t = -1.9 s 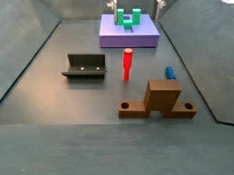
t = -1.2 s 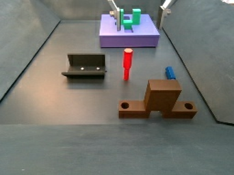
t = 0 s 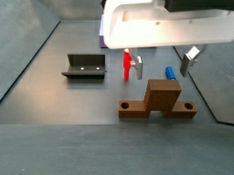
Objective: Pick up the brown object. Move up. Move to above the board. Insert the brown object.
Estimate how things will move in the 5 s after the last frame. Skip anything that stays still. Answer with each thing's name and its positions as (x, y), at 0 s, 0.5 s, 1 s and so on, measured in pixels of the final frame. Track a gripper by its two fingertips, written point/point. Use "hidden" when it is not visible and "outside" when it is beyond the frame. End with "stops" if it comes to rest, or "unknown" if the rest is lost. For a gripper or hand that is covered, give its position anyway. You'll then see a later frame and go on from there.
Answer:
brown T-shaped block with two holes: (160, 102) (160, 102) (160, 102) (162, 101) (161, 99) (160, 98) (160, 96) (162, 79) (176, 37) (171, 7) hidden
gripper: (139, 76)/(181, 74) (145, 83)/(186, 81) (144, 92)/(183, 90) (144, 97)/(181, 95) (153, 94)/(170, 93) (151, 93)/(168, 92) (149, 89)/(165, 88) (152, 74)/(171, 73) (168, 11)/(194, 10) outside outside

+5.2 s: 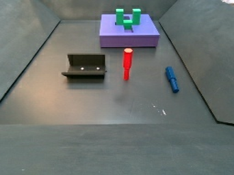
brown T-shaped block with two holes: hidden hidden hidden hidden hidden (134, 1) (128, 2) (125, 3) (125, 3) (127, 3) (128, 4)

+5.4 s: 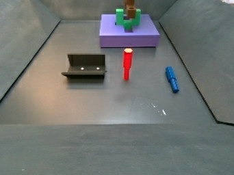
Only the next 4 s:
brown T-shaped block with two holes: (130, 5) (131, 5) (129, 7) (128, 11) (127, 12) (128, 15) (129, 15) (128, 15) (128, 18)
gripper: outside outside outside outside/(127, 1) (125, 1)/(126, 4) (125, 4)/(126, 7) (127, 5)/(129, 7) (126, 5)/(127, 8) (127, 10)/(127, 13)

